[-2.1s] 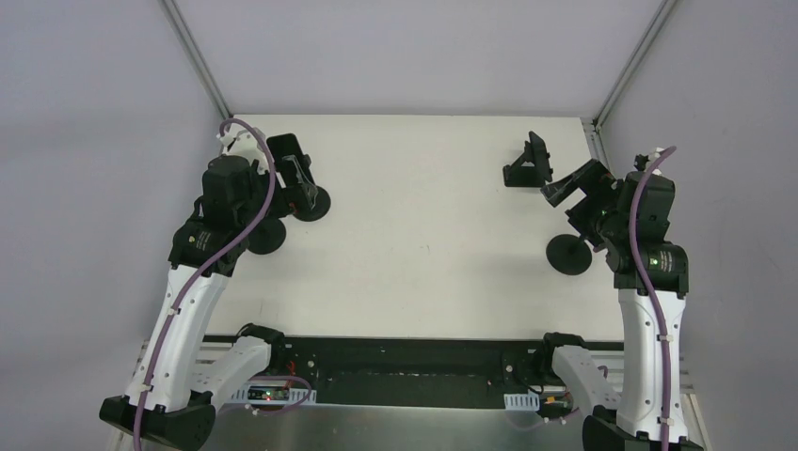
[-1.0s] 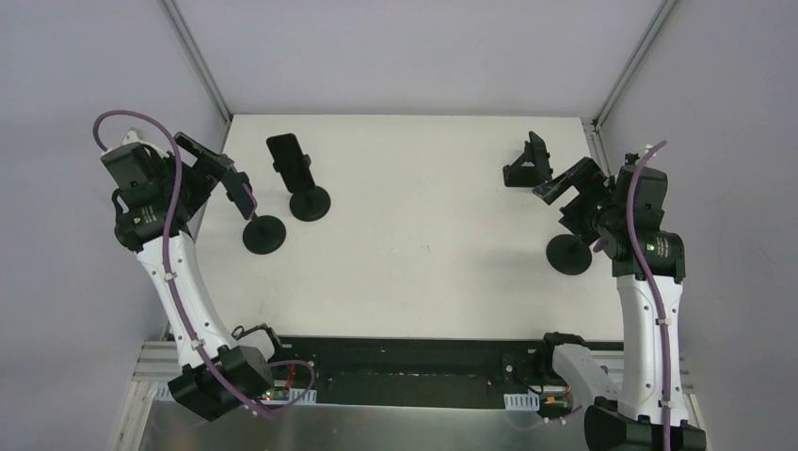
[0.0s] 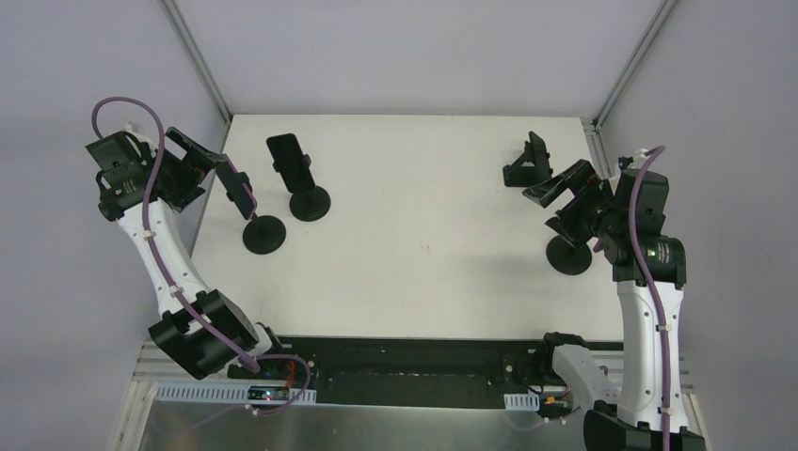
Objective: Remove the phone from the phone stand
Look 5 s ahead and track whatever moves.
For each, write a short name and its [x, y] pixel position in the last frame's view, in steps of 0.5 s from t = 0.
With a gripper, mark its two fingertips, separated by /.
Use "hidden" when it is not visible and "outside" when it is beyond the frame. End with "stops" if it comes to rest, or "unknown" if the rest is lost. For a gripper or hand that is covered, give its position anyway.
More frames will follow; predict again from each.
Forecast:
purple phone: [237, 188] [237, 188] [237, 188] [237, 188] [243, 191] [258, 198] [273, 205] [324, 211] [385, 215] [404, 212] [406, 209]
black round-base phone stand: [256, 218] [256, 218] [256, 218] [256, 218] [261, 219] [275, 221] [288, 223] [333, 227] [386, 232] [404, 227] [407, 221]
robot's left gripper: [201, 185]/[222, 155] [208, 176]/[225, 149] [212, 172]/[226, 146] [220, 173]/[234, 148] [228, 177]/[238, 157] [228, 176]/[239, 157] [255, 181]/[268, 165] [331, 210]/[349, 201] [407, 193]/[427, 194] [423, 188]/[439, 195] [424, 182]/[439, 193]
robot's right gripper: [526, 191]/[548, 219] [524, 194]/[546, 221] [524, 194]/[545, 221] [523, 194]/[544, 221] [522, 194]/[544, 221] [522, 195]/[543, 222] [522, 195]/[544, 223] [525, 196]/[547, 223] [516, 194]/[537, 218] [503, 184]/[522, 207] [500, 173]/[508, 198]

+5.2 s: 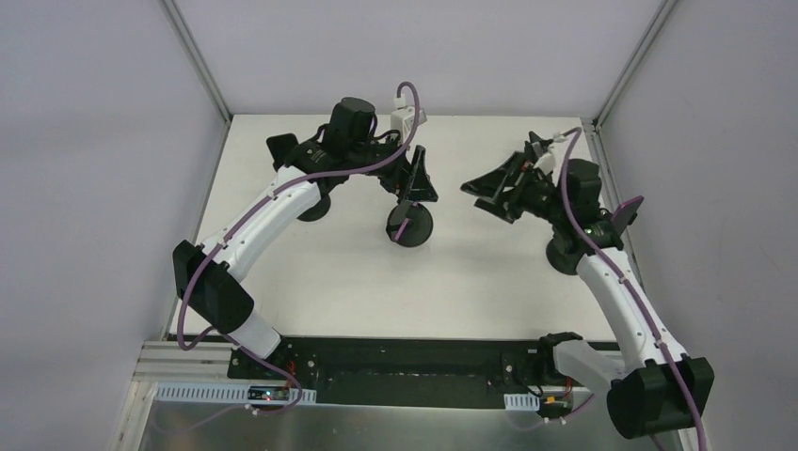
purple phone: [407, 207] [410, 205] [414, 203] [418, 206] [419, 206] [420, 206] [414, 208] [411, 210] [418, 211] [421, 214] [422, 218]
black round-base phone stand: [409, 218] [419, 218] [429, 218] [433, 225] [431, 233] [429, 241] [425, 248] [422, 254] [424, 256] stops
robot's left gripper: [425, 183]/[439, 195] [438, 183]/[446, 198] [441, 180]/[448, 196] [445, 183]/[452, 198] [448, 182]/[456, 195] [449, 183]/[456, 196] [435, 182]/[438, 210] [430, 183]/[431, 218] [431, 180]/[429, 230] [435, 185]/[431, 233] [438, 188]/[432, 235]
robot's right gripper: [463, 186]/[476, 200] [433, 235]/[450, 217] [422, 235]/[441, 207] [420, 230]/[437, 201] [416, 227]/[427, 204] [416, 220]/[417, 219] [409, 228]/[410, 224] [407, 232]/[409, 228] [413, 235]/[415, 231] [415, 238]/[416, 233] [415, 242]/[416, 238]

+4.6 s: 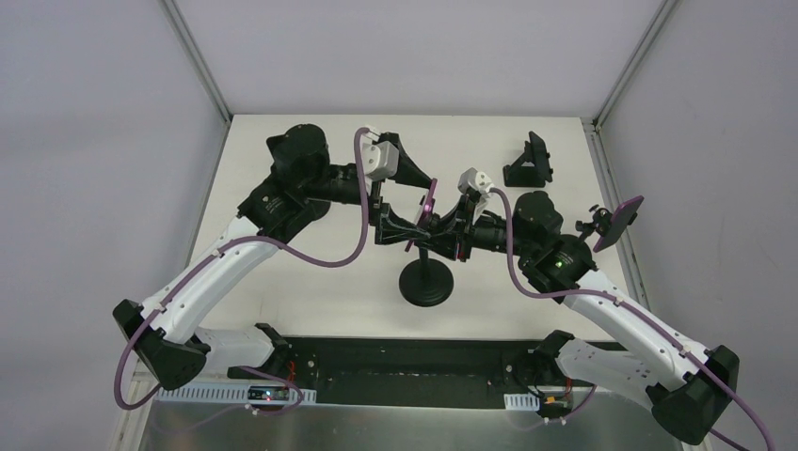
robot's left gripper: [436, 186]/[432, 233] [438, 190]/[432, 236] [439, 193]/[433, 238] [439, 194]/[433, 238] [440, 195]/[434, 238] [440, 196]/[434, 238] [440, 199]/[434, 240] [440, 200]/[434, 240] [440, 199]/[434, 240] [439, 205]/[435, 236] [437, 209]/[433, 239]

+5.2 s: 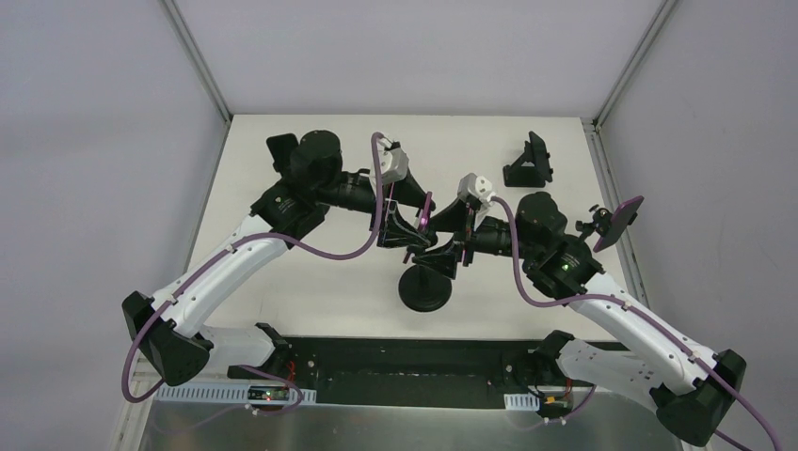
purple phone: [418, 228] [415, 238] [410, 250] [409, 251] [409, 249] [410, 245] [411, 242] stops
black round-base phone stand: [424, 265] [421, 276] [416, 288] [415, 289] [415, 286] [413, 282] [410, 276] [408, 272] [406, 269] stops
robot's left gripper: [437, 209]/[432, 240] [437, 218]/[428, 250] [433, 237]/[417, 268] [428, 250]/[406, 280] [431, 236]/[414, 268] [430, 232]/[415, 264] [430, 228]/[417, 260] [431, 225]/[419, 257] [431, 224]/[420, 256] [434, 222]/[426, 252] [437, 222]/[431, 250]
robot's right gripper: [412, 257]/[419, 227] [414, 260]/[420, 233] [436, 281]/[440, 243] [450, 283]/[458, 245] [422, 272]/[431, 243] [407, 272]/[416, 244] [404, 262]/[411, 242] [403, 257]/[411, 239] [405, 253]/[410, 244] [409, 248]/[413, 239] [412, 246]/[417, 239]

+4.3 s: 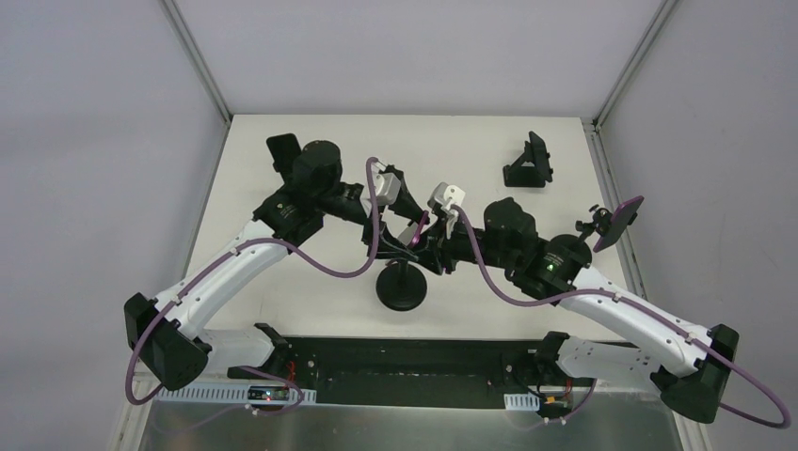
black round-base phone stand: [404, 268] [405, 266] [405, 265] [406, 263] [407, 262] [407, 262] [407, 262] [409, 260] [415, 256] [416, 262] [416, 273]
robot's left gripper: [431, 224]/[421, 256] [437, 220]/[430, 248] [437, 225]/[431, 252] [434, 227]/[429, 255] [434, 225]/[431, 255] [433, 226]/[431, 256] [434, 227]/[433, 257] [435, 227]/[435, 258] [433, 218]/[439, 248] [430, 219]/[437, 248] [431, 233]/[428, 261]
robot's right gripper: [405, 252]/[410, 243] [411, 245]/[416, 237] [412, 248]/[417, 240] [412, 249]/[417, 242] [415, 246]/[420, 240] [415, 246]/[420, 240] [418, 245]/[423, 240] [420, 245]/[425, 240] [424, 239]/[429, 234] [428, 235]/[432, 232] [427, 254]/[435, 241]

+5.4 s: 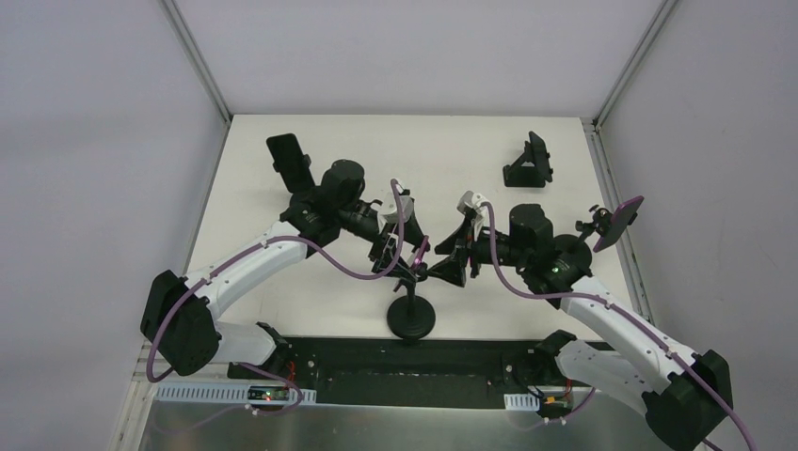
purple phone: [415, 260] [415, 260] [415, 260] [415, 260] [415, 258] [413, 254] [414, 249] [416, 241] [418, 236] [419, 233] [421, 229]
black round-base phone stand: [411, 297] [411, 298] [411, 298] [411, 297] [409, 295] [406, 290] [404, 283] [405, 270] [408, 262] [410, 259] [415, 255]
robot's left gripper: [431, 250]/[421, 276] [432, 253]/[421, 278] [431, 251]/[420, 276] [431, 250]/[420, 276] [430, 248]/[420, 274] [427, 243]/[419, 270] [429, 241]/[422, 268] [428, 229]/[425, 259] [431, 227]/[430, 258] [433, 227]/[433, 258] [431, 221]/[437, 251]
robot's right gripper: [425, 270]/[433, 251] [412, 272]/[421, 246] [423, 282]/[432, 255] [428, 290]/[437, 264] [410, 275]/[419, 253] [406, 270]/[409, 262] [406, 263]/[410, 256] [410, 248]/[416, 243] [413, 244]/[419, 239] [416, 242]/[422, 238] [421, 238]/[427, 234]

